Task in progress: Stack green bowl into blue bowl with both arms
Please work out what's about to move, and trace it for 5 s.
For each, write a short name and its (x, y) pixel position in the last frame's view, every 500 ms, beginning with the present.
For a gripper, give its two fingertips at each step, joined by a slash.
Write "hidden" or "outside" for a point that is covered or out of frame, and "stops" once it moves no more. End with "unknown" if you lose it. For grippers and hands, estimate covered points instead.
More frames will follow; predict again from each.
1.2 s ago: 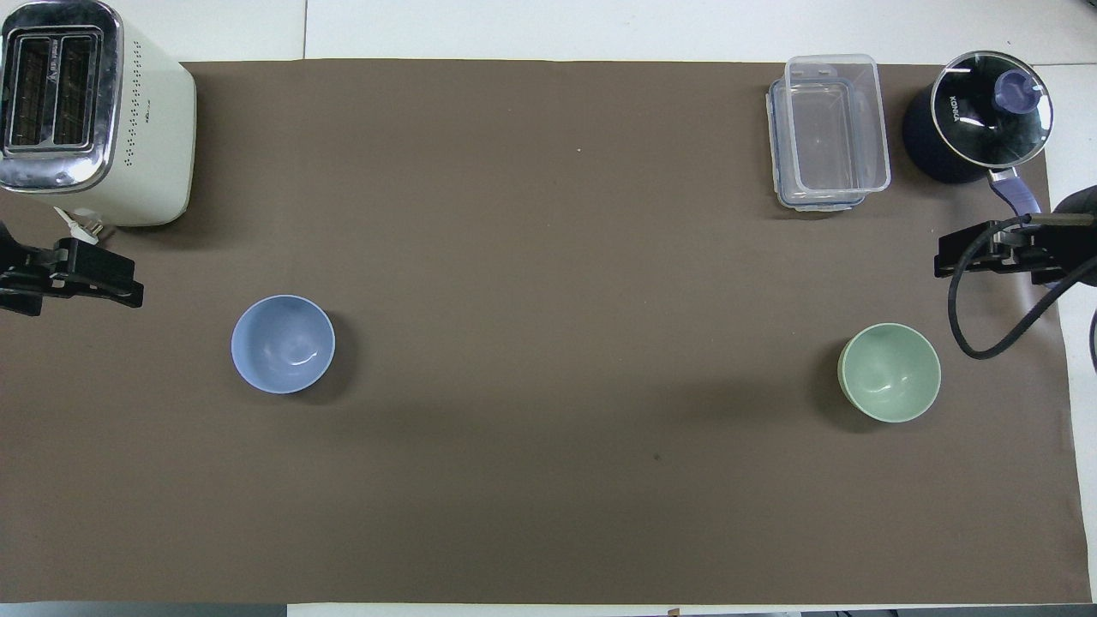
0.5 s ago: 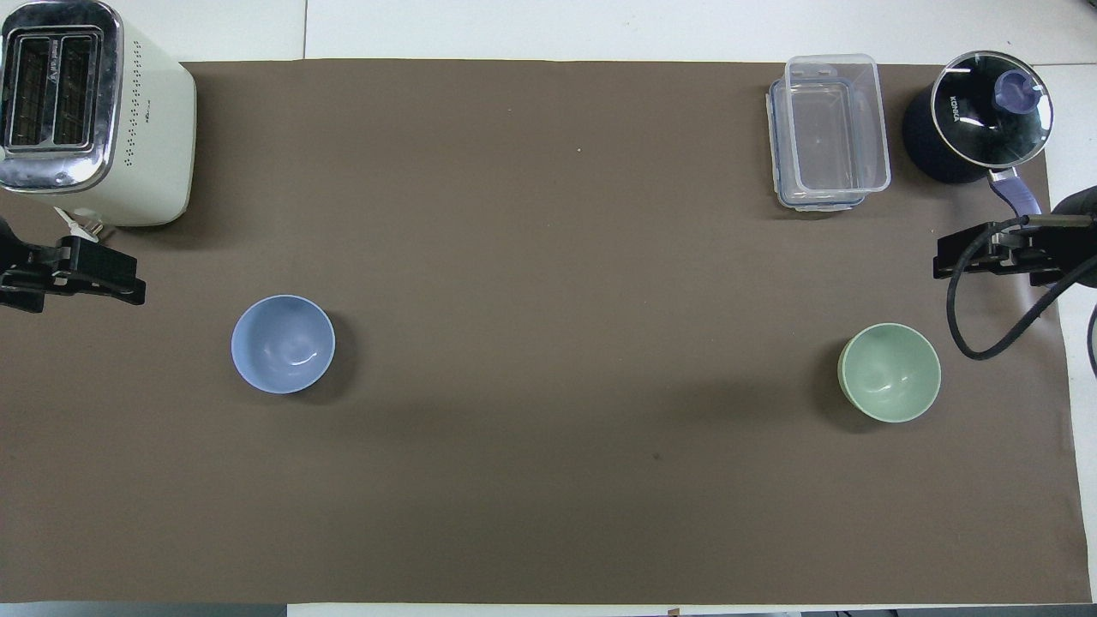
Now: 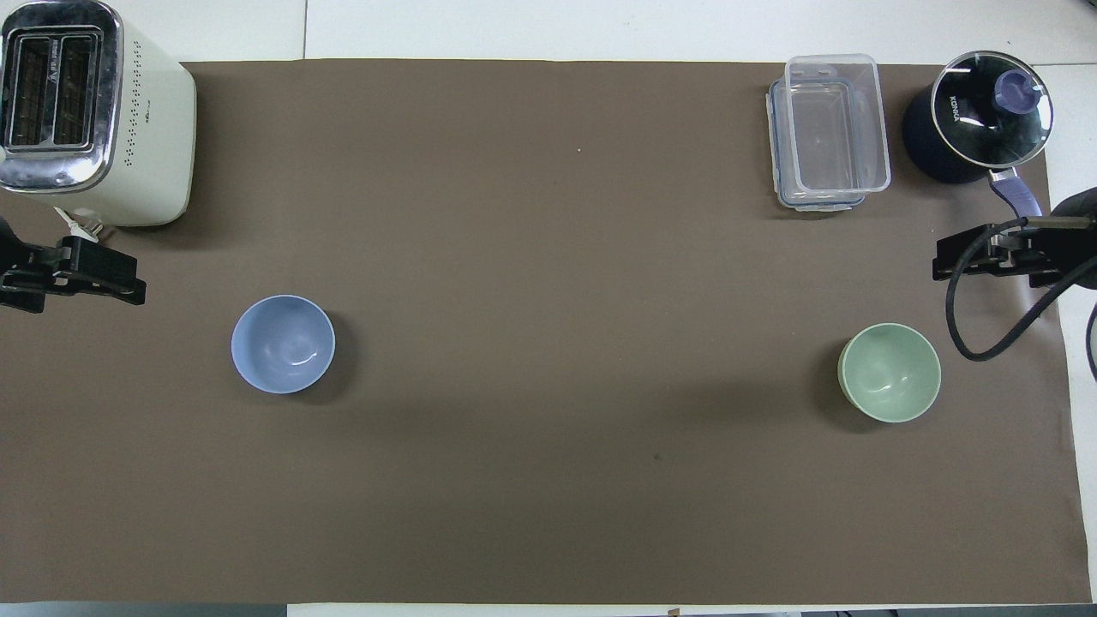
blue bowl: (283, 343) (283, 343) (283, 343) (283, 343) (285, 341) (288, 338) (448, 308) (580, 362) stops
green bowl: (890, 372) (890, 372) (890, 372) (890, 372) (890, 372) (890, 372) (888, 371) (881, 364) (881, 349) (795, 345) (675, 344)
robot's left gripper: (133, 291)/(36, 300) (191, 293)/(110, 301) (240, 331)/(173, 331) (260, 347)/(202, 345) (246, 346)/(236, 345) (239, 335)/(237, 335) (407, 313)/(405, 314) (538, 370)/(536, 371) (543, 359)/(519, 365) (385, 289)/(312, 309) (151, 306)/(65, 314)
robot's right gripper: (1031, 275)/(940, 269) (1032, 276)/(940, 270) (1045, 297)/(957, 294) (1016, 351)/(939, 347) (988, 357)/(918, 351) (969, 364)/(905, 356) (943, 374)/(907, 369) (926, 371)/(923, 371) (937, 351)/(933, 351) (852, 347)/(848, 347) (716, 342)/(713, 342)

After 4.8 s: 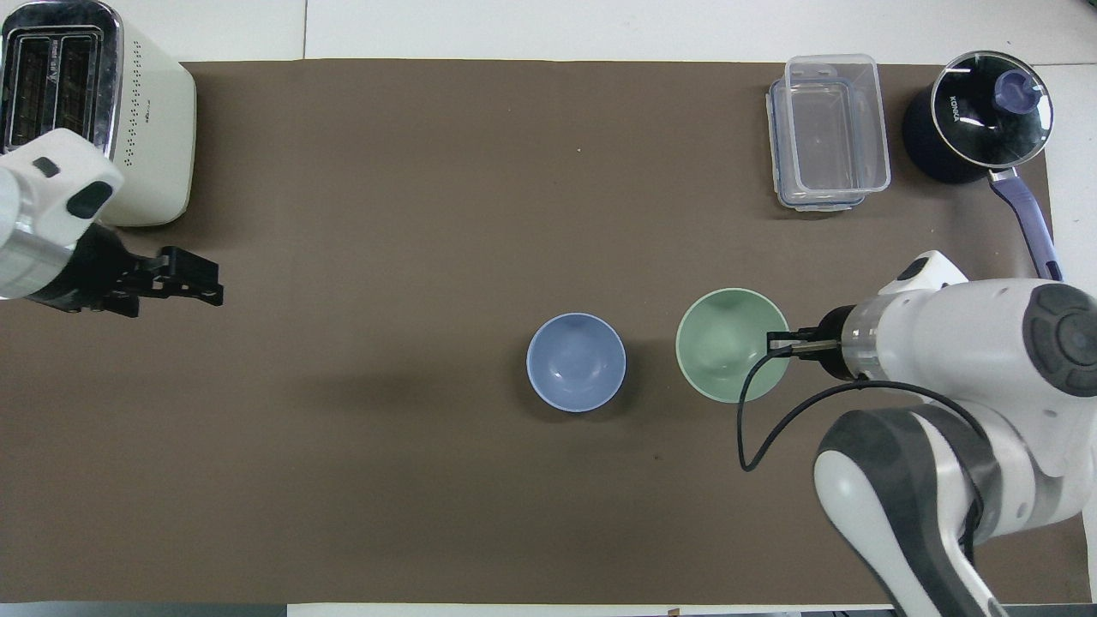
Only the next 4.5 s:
green bowl: (732, 344) (618, 345) (590, 357) (579, 360) stops
robot's left gripper: (220, 291)/(142, 304) (141, 317)/(49, 323) (144, 308)/(54, 312) (141, 299)/(50, 302) stops
robot's right gripper: (787, 344)/(783, 344) (667, 342)/(664, 343) (632, 353)/(629, 353) (638, 355)/(627, 357) (692, 341)/(629, 345) (852, 320)/(783, 313) (952, 306)/(875, 295) (993, 269)/(906, 258) (1027, 271)/(932, 261) (1024, 278)/(929, 268)

